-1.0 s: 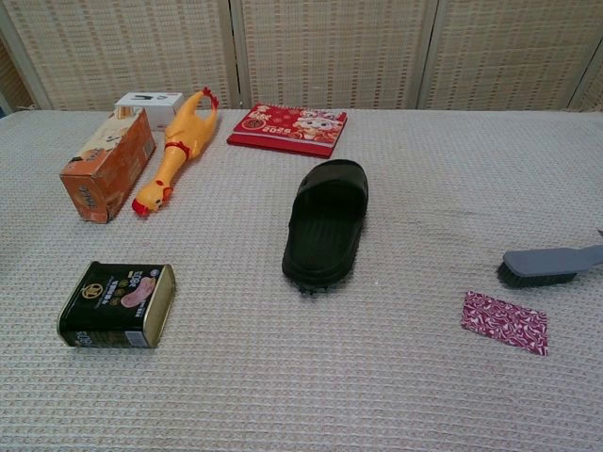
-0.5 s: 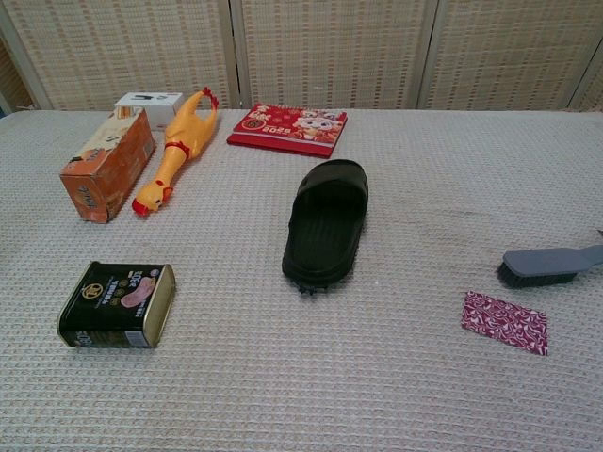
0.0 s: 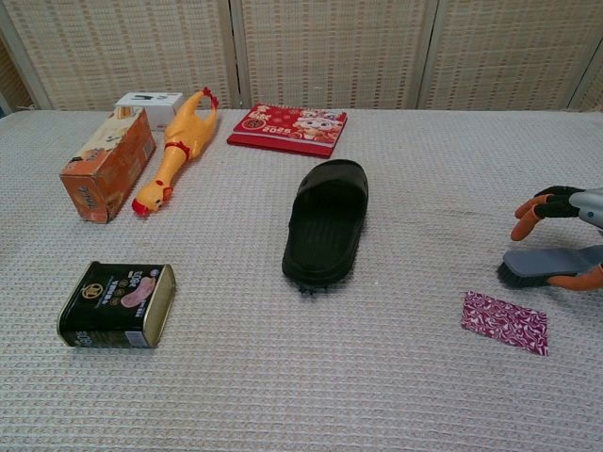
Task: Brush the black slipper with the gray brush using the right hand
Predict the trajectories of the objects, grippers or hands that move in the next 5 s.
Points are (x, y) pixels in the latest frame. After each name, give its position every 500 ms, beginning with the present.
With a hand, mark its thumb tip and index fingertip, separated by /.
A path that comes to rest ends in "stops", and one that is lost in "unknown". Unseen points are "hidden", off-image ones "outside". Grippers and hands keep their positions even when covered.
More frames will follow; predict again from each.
gray brush: (562, 263) (563, 263) (564, 249) (574, 189) (506, 155) (424, 143) (404, 160) (375, 150) (385, 159) (369, 150) (385, 158)
black slipper: (326, 225) (326, 225) (326, 225) (326, 225) (326, 225) (325, 226) (318, 228) (306, 229) stops
robot hand with orange fingertips: (548, 281)/(514, 238) (554, 282)/(538, 252) (556, 268)/(547, 240) (562, 207)/(562, 179) (480, 172)/(480, 150) (392, 165)/(387, 146) (370, 184)/(367, 161) (343, 173)/(342, 152) (355, 183)/(355, 158) (339, 173)/(340, 149) (355, 184)/(354, 158)

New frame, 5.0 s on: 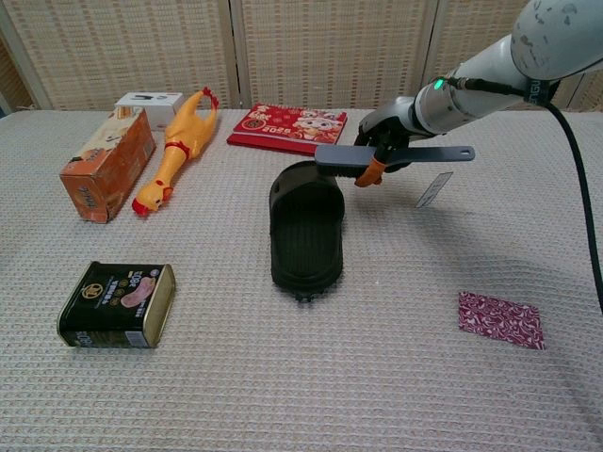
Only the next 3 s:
gray brush: (385, 158) (374, 155) (406, 153) (462, 167) (546, 216) (547, 215) (535, 204)
robot hand with orange fingertips: (355, 184)/(354, 158) (345, 180)/(344, 153) (376, 183)/(376, 156) (429, 196)/(429, 167) (504, 228)/(505, 199) (509, 229)/(503, 199) (530, 218)/(491, 142)

